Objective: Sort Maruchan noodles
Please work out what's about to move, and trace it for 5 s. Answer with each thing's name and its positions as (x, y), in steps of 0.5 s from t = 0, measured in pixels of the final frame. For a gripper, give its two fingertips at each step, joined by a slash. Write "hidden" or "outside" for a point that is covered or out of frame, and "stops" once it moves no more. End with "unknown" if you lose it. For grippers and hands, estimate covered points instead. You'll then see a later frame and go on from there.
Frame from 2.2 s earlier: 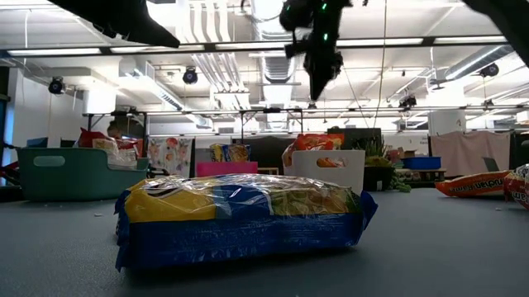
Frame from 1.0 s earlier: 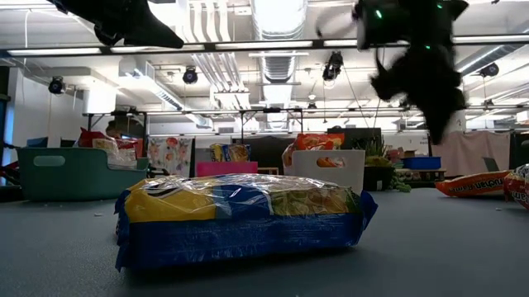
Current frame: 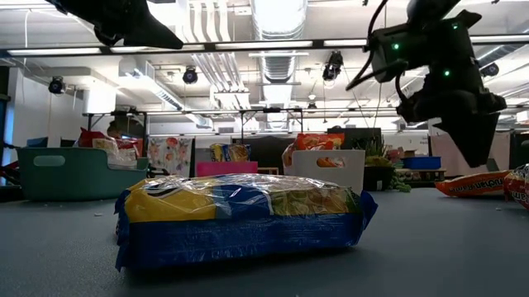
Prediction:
orange noodle packet: (479, 184) (460, 182) (442, 180) (382, 184) (368, 185) (348, 185) (327, 186) (327, 186) (327, 186) (325, 182) (321, 178)
robot's left gripper: (182, 46)/(182, 46) (182, 46)/(182, 46) (182, 46)/(182, 46) (183, 44)/(183, 44) (210, 54)/(210, 54) (268, 72)/(268, 72) (281, 112)/(281, 112) (288, 158)/(288, 158) (295, 167)/(295, 167) (288, 191)/(288, 191) (287, 196)/(287, 196)
robot's right gripper: (481, 166)/(486, 164) (490, 185)/(492, 182) (437, 193)/(437, 193) (308, 142)/(309, 142) (351, 140)/(351, 140) (400, 184)/(400, 184) (364, 171)/(364, 171) (375, 154)/(378, 157) (366, 151)/(380, 173) (350, 149)/(370, 178) (331, 153)/(350, 182)

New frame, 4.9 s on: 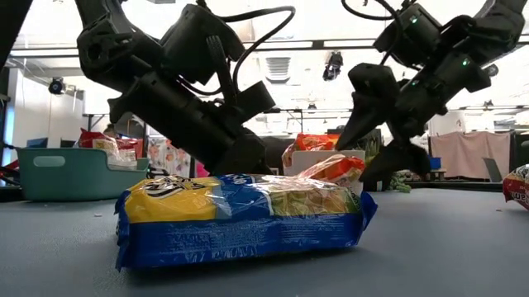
orange noodle packet: (322, 178) (320, 175) (319, 174) (319, 173) (319, 173) (320, 172) (318, 166) (314, 140) (332, 98) (337, 102) (339, 117)
robot's left gripper: (287, 196)/(287, 196) (288, 196)/(288, 196) (288, 195)/(288, 195) (288, 195)/(288, 195) (289, 195)/(289, 195) (286, 189)/(292, 193) (258, 148)/(261, 153) (235, 102)/(236, 105) (227, 83)/(229, 87) (227, 83)/(229, 86) (224, 89)/(226, 92)
robot's right gripper: (338, 150)/(357, 178) (313, 161)/(330, 187) (316, 163)/(326, 180) (316, 164)/(326, 179) (316, 163)/(325, 179) (316, 163)/(325, 179) (312, 158)/(320, 171) (310, 132)/(316, 144) (324, 75)/(330, 82) (343, 96)/(352, 95) (335, 111)/(344, 108)

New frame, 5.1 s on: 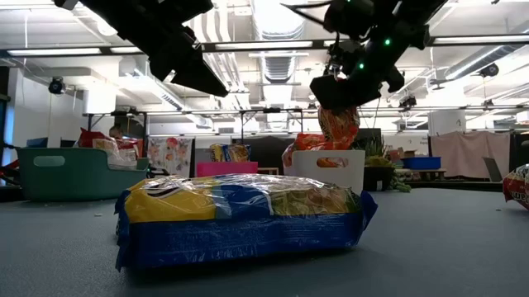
orange noodle packet: (339, 120) (336, 142) (336, 143) (334, 146) (331, 148) (331, 148) (335, 148) (345, 148) (351, 148) (351, 148) (341, 148)
white plastic basket: (324, 172) (324, 172) (324, 172) (324, 172) (324, 172) (324, 172) (328, 172) (337, 172) (342, 172) (342, 172) (335, 172)
robot's left gripper: (224, 90)/(225, 93) (224, 89)/(226, 93) (224, 89)/(226, 93) (226, 81)/(228, 86) (226, 76)/(227, 82) (224, 77)/(226, 83) (221, 81)/(222, 88) (220, 83)/(221, 89) (283, 42)/(287, 40) (328, 73)/(335, 73) (320, 91)/(327, 92)
robot's right gripper: (334, 113)/(344, 110) (332, 132)/(341, 128) (325, 133)/(338, 129) (325, 104)/(338, 102) (304, 90)/(304, 90) (294, 119)/(294, 119) (311, 131)/(311, 131) (324, 128)/(324, 128) (336, 120)/(336, 120) (387, 136)/(387, 136) (374, 155)/(374, 155)

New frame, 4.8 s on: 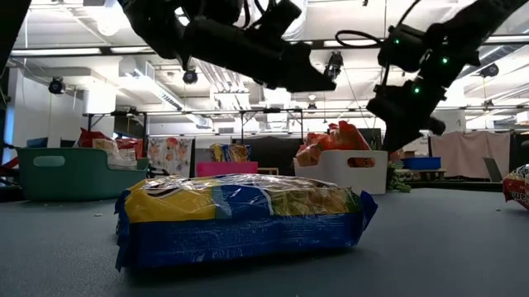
orange noodle packet: (351, 148) (334, 148) (332, 148) (331, 148) (328, 148) (326, 148) (328, 149) (329, 150) (330, 150) (332, 149) (328, 149)
white plastic basket: (342, 172) (330, 172) (329, 172) (327, 172) (322, 172) (318, 172) (322, 173) (324, 173) (324, 173) (324, 173) (315, 173)
robot's left gripper: (324, 83)/(332, 84) (309, 113)/(317, 115) (309, 138)/(316, 142) (314, 152)/(318, 155) (318, 151)/(318, 152) (319, 152)/(319, 152) (316, 151)/(320, 154) (314, 149)/(321, 153) (314, 156)/(320, 161) stops
robot's right gripper: (382, 154)/(382, 154) (368, 150)/(369, 150) (361, 138)/(361, 138) (353, 130)/(353, 130) (321, 99)/(321, 99) (302, 118)/(302, 118) (307, 132)/(307, 132) (308, 133)/(308, 133) (308, 133)/(308, 133) (323, 134)/(323, 134) (325, 128)/(325, 128)

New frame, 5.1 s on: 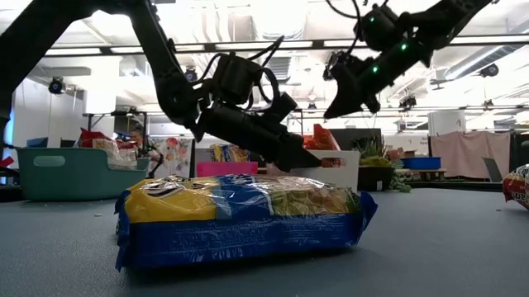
blue and yellow noodle packet: (244, 221) (244, 221) (244, 221) (244, 221) (244, 221) (244, 221) (236, 219) (215, 207) (200, 196) stops
robot's left gripper: (313, 159)/(319, 162) (314, 138)/(320, 140) (290, 58)/(294, 57) (236, 42)/(236, 37) (146, 78)/(132, 68) (141, 51)/(134, 41) (144, 48)/(138, 36) (156, 37)/(154, 27) (165, 55)/(165, 38) (178, 103)/(189, 72) (166, 157)/(190, 127)
robot's right gripper: (324, 118)/(324, 118) (336, 91)/(336, 91) (316, 99)/(316, 99) (284, 129)/(284, 129) (280, 113)/(280, 113) (251, 114)/(251, 114) (212, 178)/(212, 179) (208, 144)/(208, 144) (278, 108)/(278, 108) (292, 142)/(292, 142) (242, 138)/(242, 138)

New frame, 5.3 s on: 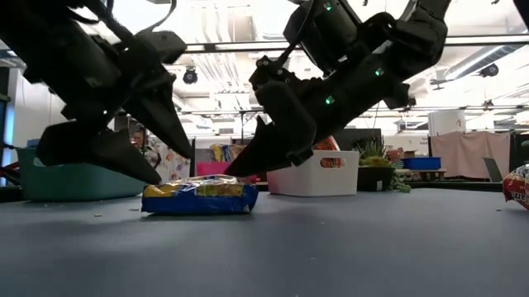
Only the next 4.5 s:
blue and yellow noodle packet: (200, 196) (204, 192) (206, 189) (208, 186) (209, 190) (210, 194) (209, 195) (205, 190) stops
robot's left gripper: (159, 178)/(188, 154) (162, 182)/(191, 160) (170, 181)/(200, 159) (177, 183)/(206, 162) (188, 193)/(208, 179) (195, 151)/(207, 140) (192, 140)/(197, 136) (178, 157)/(198, 141) (162, 198)/(187, 180) (184, 189)/(203, 161)
robot's right gripper: (230, 179)/(230, 179) (251, 208)/(251, 208) (257, 212)/(257, 212) (258, 212)/(258, 211) (255, 204)/(255, 204) (272, 149)/(272, 149) (280, 143)/(280, 144) (262, 210)/(262, 210) (268, 229)/(268, 229) (268, 229)/(268, 229)

